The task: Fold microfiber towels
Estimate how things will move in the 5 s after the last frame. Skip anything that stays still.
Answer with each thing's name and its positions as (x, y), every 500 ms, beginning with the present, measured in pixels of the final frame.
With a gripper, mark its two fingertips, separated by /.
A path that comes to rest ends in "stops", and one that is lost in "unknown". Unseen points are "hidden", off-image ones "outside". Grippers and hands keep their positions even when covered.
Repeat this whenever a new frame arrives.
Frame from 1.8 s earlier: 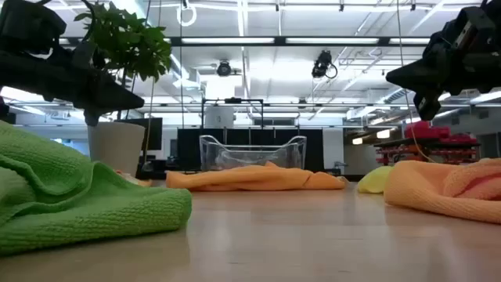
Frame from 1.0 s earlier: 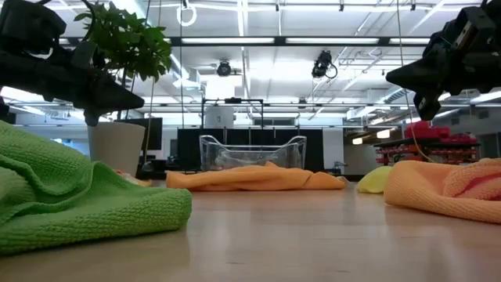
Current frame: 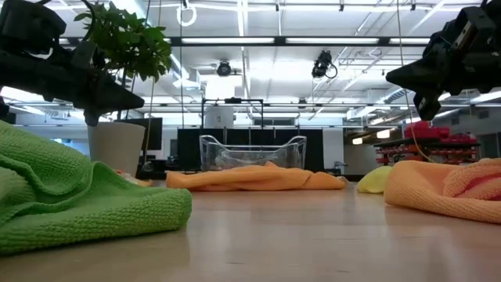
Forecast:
orange microfiber towel with white tag: (454, 190) (454, 190) (454, 190) (454, 190) (454, 190) (454, 190) (454, 190) (450, 181) (437, 168) (428, 169) (427, 171)
robot's left gripper: (143, 105)/(143, 103) (143, 105)/(143, 103) (144, 103)/(144, 99) (147, 73)/(147, 73) (164, 74)/(164, 74) (163, 85)/(163, 83) (172, 71)/(172, 68) (240, 67)/(239, 57) (356, 108)/(361, 93) (340, 157)/(344, 146) (317, 181)/(327, 174)
robot's right gripper: (386, 79)/(385, 81) (386, 79)/(385, 81) (386, 79)/(385, 81) (379, 62)/(379, 65) (384, 105)/(386, 106) (438, 126)/(450, 130) outside (479, 159)/(479, 160) (444, 85)/(444, 86) (417, 100)/(417, 100) (405, 103)/(405, 103)

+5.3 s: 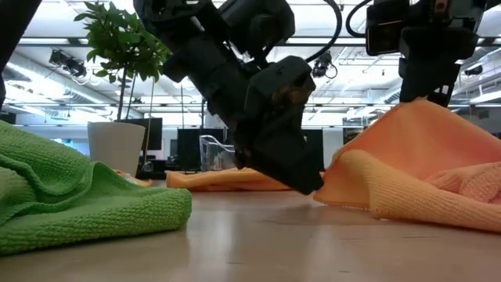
orange microfiber towel with white tag: (426, 172) (425, 179) (425, 186) (424, 190) (419, 181) (412, 171) (410, 179) (401, 167) (357, 138) (282, 111) (238, 182)
robot's left gripper: (312, 191)/(320, 186) (313, 201)/(313, 201) (310, 203)/(310, 203) (309, 203)/(309, 203) (292, 126)/(292, 126) (304, 122)/(310, 112) (289, 201)/(309, 187) (294, 184)/(295, 183) (273, 2)/(273, 2) outside (120, 118)/(120, 118)
robot's right gripper: (405, 103)/(404, 104) (408, 96)/(407, 108) (425, 140)/(410, 148) (442, 174)/(424, 183) (422, 111)/(421, 111) (404, 100)/(404, 100) (401, 113)/(401, 113) (402, 114)/(402, 114) (352, 57)/(352, 57) (397, 12)/(397, 12) (385, 94)/(384, 104)

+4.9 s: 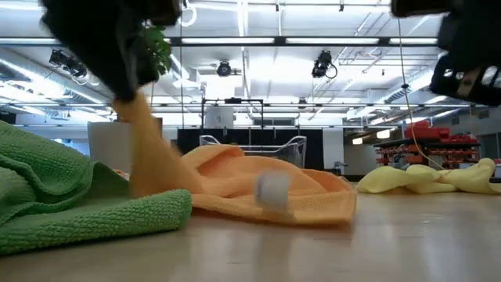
orange microfiber towel with white tag: (239, 182) (235, 182) (235, 182) (247, 175) (333, 90) (340, 63) (319, 90) (320, 123) (326, 153) (332, 182) (333, 192)
robot's left gripper: (131, 108)/(131, 108) (121, 121)/(121, 121) (123, 122)/(123, 121) (137, 84)/(136, 83) outside outside outside (156, 16)/(156, 15) (224, 124)/(224, 124) (231, 137)/(231, 136) (231, 140)/(233, 137)
robot's right gripper: (431, 79)/(430, 84) (326, 131)/(313, 151) (338, 231)/(324, 225) (423, 175)/(422, 175) outside outside outside outside (477, 141)/(477, 141) (449, 163)/(449, 163) (439, 163)/(439, 163)

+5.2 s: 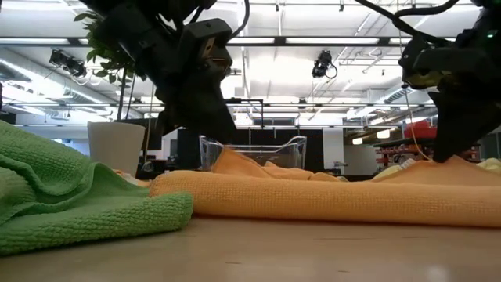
orange microfiber towel with white tag: (333, 194) (333, 196) (333, 196) (362, 203) (384, 208) (393, 213) (407, 221) (404, 222) (387, 227) (380, 229) (380, 229)
yellow microfiber towel: (432, 179) (432, 179) (432, 179) (432, 179) (432, 179) (432, 179) (432, 179) (429, 179) (412, 176) (405, 175) (404, 175)
robot's left gripper: (229, 143)/(236, 135) (232, 123)/(239, 109) (224, 154)/(225, 154) (240, 139)/(240, 134) (282, 94)/(282, 93) (277, 193)/(277, 193) (349, 42)/(349, 39) (302, 199)/(302, 199) (280, 223)/(281, 223) (337, 108)/(338, 106) (319, 195)/(320, 194)
robot's right gripper: (438, 163)/(441, 164) (423, 114)/(430, 122) outside outside (479, 124)/(479, 124) outside outside (458, 151)/(459, 151) (387, 177)/(387, 177) (380, 118)/(380, 118) outside

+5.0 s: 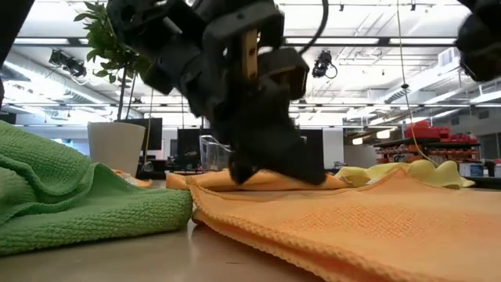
orange microfiber towel with white tag: (380, 229) (380, 229) (391, 224) (403, 219) (411, 216) (414, 216) (425, 216) (442, 213) stops
robot's left gripper: (321, 189)/(321, 187) (341, 180)/(341, 179) (295, 119)/(295, 118) (300, 213)/(300, 212) (358, 40)/(358, 37) (339, 103)/(339, 102) (341, 180)/(342, 177) (389, 110)/(395, 98) (350, 139)/(365, 124) (355, 169)/(370, 158) (355, 176)/(368, 166)
robot's right gripper: outside (486, 192)/(486, 192) (480, 137)/(480, 138) outside (450, 112)/(450, 113) outside outside outside outside outside outside

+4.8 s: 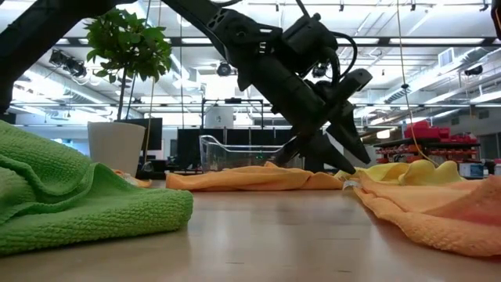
orange microfiber towel with white tag: (442, 213) (442, 213) (442, 213) (442, 212) (441, 210) (438, 210) (435, 209) stops
robot's left gripper: (354, 171)/(368, 161) (359, 173)/(371, 164) (366, 185)/(376, 178) (373, 172)/(375, 171) (364, 164)/(365, 164) (351, 172)/(355, 170) (324, 149)/(341, 139) (299, 112)/(322, 89) (362, 162)/(399, 126) (389, 207)/(435, 164) (423, 212)/(465, 168)

